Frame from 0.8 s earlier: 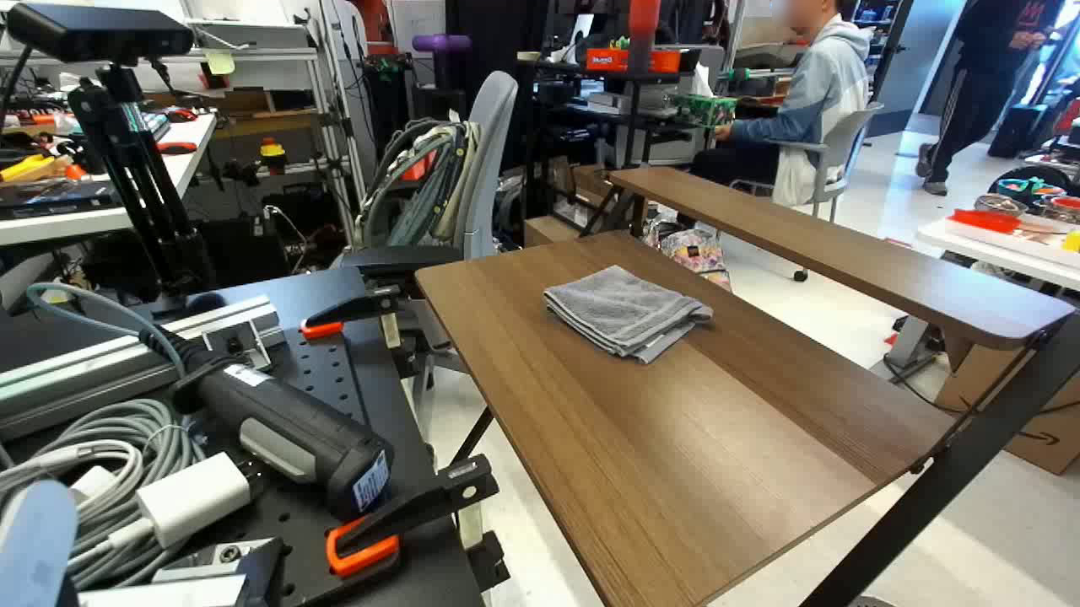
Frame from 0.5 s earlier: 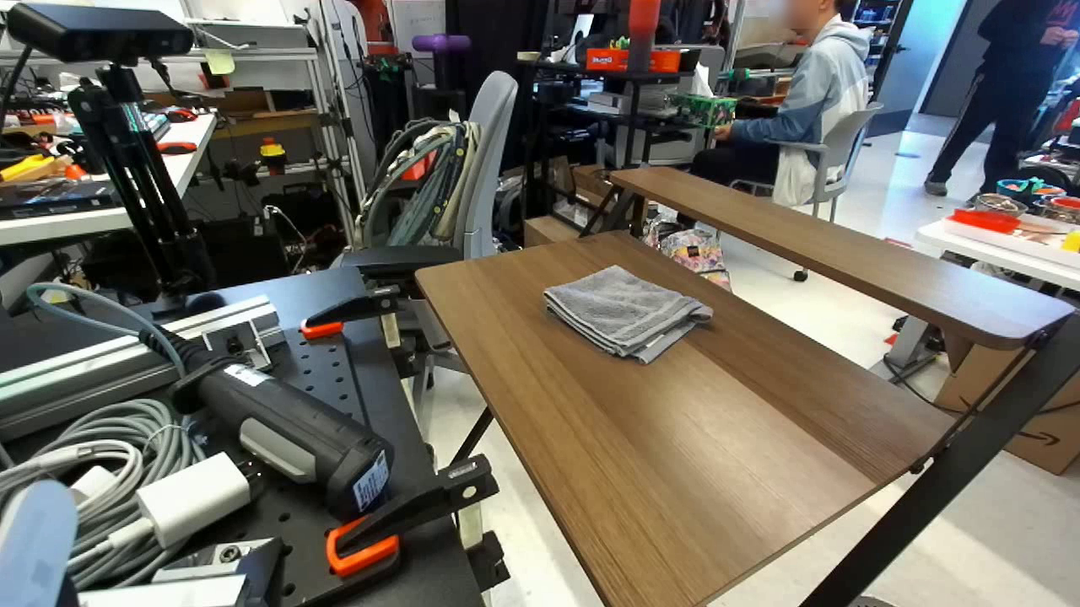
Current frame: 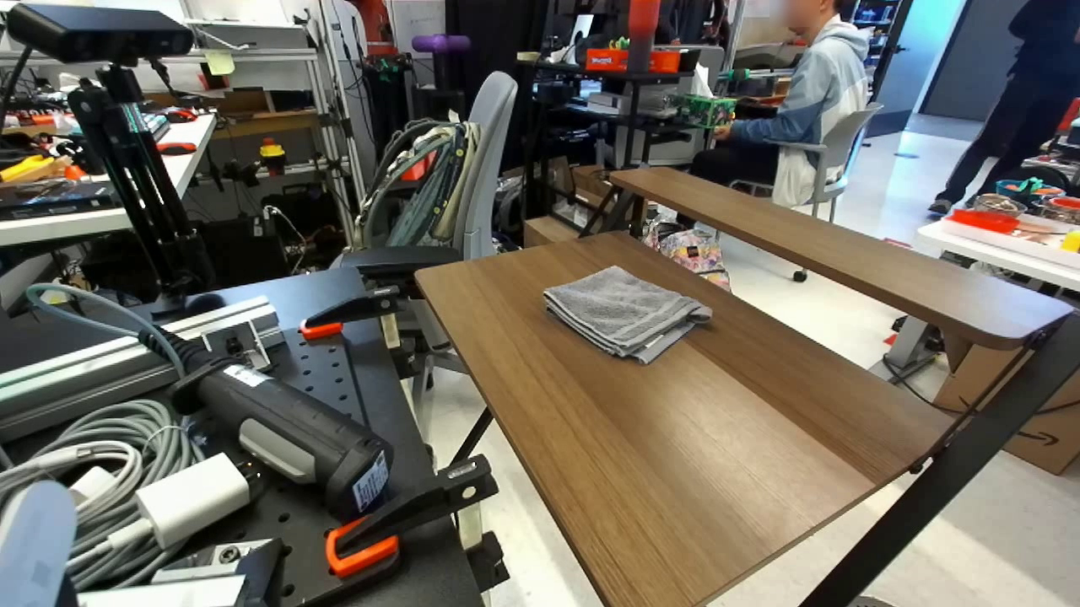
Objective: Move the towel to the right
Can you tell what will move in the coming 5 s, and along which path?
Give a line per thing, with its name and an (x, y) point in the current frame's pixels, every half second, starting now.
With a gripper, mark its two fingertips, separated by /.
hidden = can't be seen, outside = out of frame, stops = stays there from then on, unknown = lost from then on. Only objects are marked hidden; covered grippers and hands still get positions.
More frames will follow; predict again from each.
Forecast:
folded grey towel: (626, 312) (626, 312) (626, 312) (626, 312) (627, 313) (636, 318) (644, 323) (661, 335) (707, 372) (753, 409) (781, 432)
robot gripper: outside outside outside outside (587, 249)/(645, 266) (601, 270)/(659, 289) (614, 292)/(672, 312) (632, 315)/(693, 339) (673, 345)/(740, 380) (713, 376)/(787, 422) (737, 395)/(815, 447)

